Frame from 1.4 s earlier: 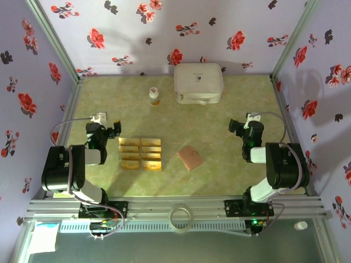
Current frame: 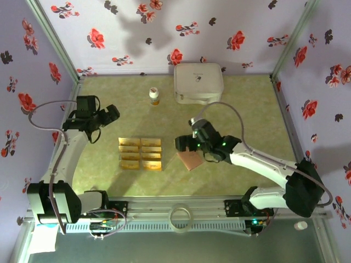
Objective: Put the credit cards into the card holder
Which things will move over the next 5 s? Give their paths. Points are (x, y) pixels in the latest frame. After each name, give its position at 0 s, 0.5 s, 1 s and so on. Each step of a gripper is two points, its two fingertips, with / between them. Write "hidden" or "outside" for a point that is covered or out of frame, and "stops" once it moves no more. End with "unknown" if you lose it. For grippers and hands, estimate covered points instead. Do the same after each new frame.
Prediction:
clear tiered stand with yellow cards: (140, 154) (140, 154) (140, 154) (142, 147) (144, 137) (144, 131) (144, 130) (145, 129) (148, 127) (156, 121) (167, 118)
robot's left gripper: (97, 123)/(114, 113) (94, 118)/(112, 108) (88, 113)/(105, 101) (89, 113)/(106, 102) (91, 120)/(107, 109) (94, 148)/(109, 135) (103, 154)/(117, 141) (107, 152)/(122, 140) (108, 150)/(124, 139) (117, 129)/(133, 120) (126, 119)/(142, 112)
robot's right gripper: (179, 141)/(195, 138) (150, 174)/(165, 166) (126, 184)/(140, 175) (127, 178)/(141, 169) (135, 159)/(149, 153) (139, 148)/(154, 144) (142, 139)/(157, 136) (175, 128)/(190, 129) (193, 127)/(208, 131) (198, 131)/(213, 135) (201, 130)/(215, 135)

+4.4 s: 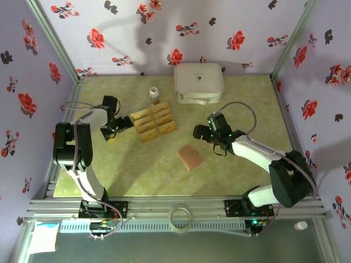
clear tiered stand with yellow cards: (154, 122) (165, 119) (176, 116) (188, 113) stops
robot's left gripper: (114, 137)/(130, 128) (124, 120)/(140, 112) (139, 115)/(155, 109) (137, 122)/(154, 117) (126, 135)/(143, 128) (126, 141)/(142, 133) (127, 140)/(144, 132) (128, 142)/(144, 134) (131, 142)/(146, 133) (134, 143)/(149, 134) (135, 143)/(150, 135)
robot's right gripper: (198, 131)/(213, 135) (200, 130)/(215, 135) (204, 131)/(219, 136) (204, 133)/(220, 139) (205, 148)/(217, 154) (198, 152)/(208, 156) (195, 155)/(204, 159) (197, 157)/(197, 157) (194, 152)/(198, 155) (196, 156)/(202, 160) (194, 156)/(200, 160)

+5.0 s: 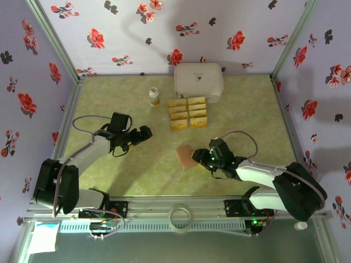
pink leather card holder: (187, 157) (186, 157) (185, 156) (184, 155) (184, 155) (185, 154) (186, 154) (185, 153) (184, 152) (182, 152) (180, 142)
robot's left gripper: (135, 143)/(150, 135) (135, 143)/(150, 135) (135, 143)/(150, 135) (136, 144)/(151, 135) (143, 142)/(158, 135) (151, 140)/(165, 132) (155, 139)/(169, 131) (167, 140)/(181, 134) (169, 143)/(184, 137) (171, 144)/(186, 138) (156, 129)/(169, 121)
robot's right gripper: (194, 156)/(200, 160) (193, 156)/(197, 159) (193, 159)/(193, 159) (193, 156)/(193, 156) (193, 156)/(193, 156) (189, 141)/(189, 141) (193, 149)/(198, 153) (197, 154)/(202, 157) (196, 153)/(199, 156) (194, 153)/(194, 153) (191, 142)/(191, 142)

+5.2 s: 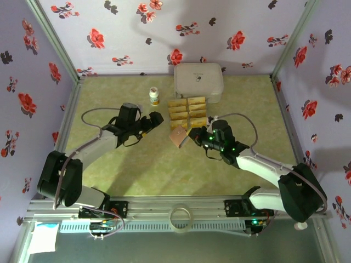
pink leather card holder: (179, 136) (168, 125) (162, 123) (163, 124) (165, 125) (165, 128) (167, 132) (170, 133) stops
robot's left gripper: (149, 130)/(162, 120) (154, 127)/(161, 113) (158, 117)/(160, 108) (158, 118)/(160, 112) (158, 119)/(159, 115) (159, 119)/(159, 117) (163, 122)/(164, 121) (167, 124)/(168, 123) stops
robot's right gripper: (188, 133)/(188, 133) (176, 120)/(176, 120) (173, 122)/(173, 122) (175, 125)/(175, 125) (177, 127)/(177, 127) (177, 125)/(181, 130) (187, 126)/(199, 130) (175, 133)/(189, 133) (173, 133)/(184, 132) (200, 134)/(212, 137) (183, 131)/(194, 134)

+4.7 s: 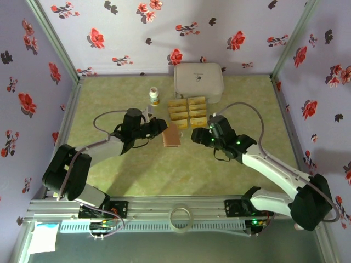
pink leather card holder: (172, 135) (172, 134) (172, 135) (172, 141) (172, 147) (177, 147) (182, 147) (184, 145) (187, 145) stops
robot's left gripper: (168, 125)/(169, 125) (168, 125)/(169, 124) (169, 125)/(170, 124) (165, 128)/(171, 123) (166, 133)/(171, 128) (157, 130)/(162, 123) (156, 136)/(164, 131) (164, 139)/(175, 137) (168, 139)/(180, 139) (172, 139)/(183, 139) (178, 140)/(182, 140)
robot's right gripper: (195, 134)/(207, 137) (180, 130)/(190, 132) (181, 132)/(186, 133) (183, 131)/(183, 131) (175, 135)/(175, 135) (180, 137)/(180, 137) (193, 143)/(193, 143) (205, 146)/(205, 146) (210, 152)/(210, 152) (210, 155)/(210, 155) (206, 151)/(209, 152)

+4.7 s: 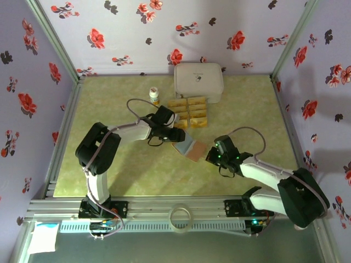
pink leather card holder: (189, 147) (187, 147) (184, 147) (184, 147) (184, 147) (184, 147) (180, 145) (176, 147) (175, 152) (180, 153) (182, 155)
robot's left gripper: (176, 139)/(184, 139) (177, 142)/(180, 142) (169, 141)/(172, 141) (169, 141)/(174, 140) (170, 138)/(174, 137) (173, 138)/(173, 137) (170, 137)/(170, 137) (167, 138)/(167, 138) (162, 145)/(162, 145) (157, 148)/(159, 148) (156, 141)/(166, 139)
robot's right gripper: (210, 156)/(210, 156) (203, 147)/(211, 150) (193, 141)/(199, 144) (190, 149)/(193, 150) (191, 150)/(193, 150) (191, 149)/(193, 150) (184, 147)/(186, 148) (189, 144)/(193, 145) (178, 147)/(181, 147) (181, 148)/(186, 149) (183, 146)/(188, 147)

